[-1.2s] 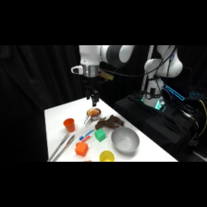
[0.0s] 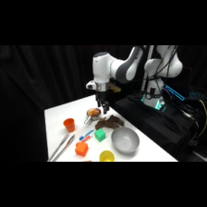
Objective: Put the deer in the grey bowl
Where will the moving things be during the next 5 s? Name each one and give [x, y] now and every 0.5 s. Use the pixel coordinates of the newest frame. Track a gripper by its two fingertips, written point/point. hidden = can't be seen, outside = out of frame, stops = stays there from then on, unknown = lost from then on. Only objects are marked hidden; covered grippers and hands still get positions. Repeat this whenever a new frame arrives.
brown plush deer: [110, 123] [110, 123] [110, 123] [110, 123] [109, 123] [107, 122] [105, 113] [111, 113] [121, 120] [122, 126] [122, 132]
black robot gripper: [99, 106]/[105, 114] [101, 111]/[107, 118] [104, 116]/[109, 122] [106, 120]/[111, 126] [108, 122]/[110, 125] [106, 120]/[108, 123] [105, 111]/[107, 114] [112, 112]/[115, 115] [121, 118]/[125, 121] [119, 120]/[127, 125] [117, 121]/[128, 130]

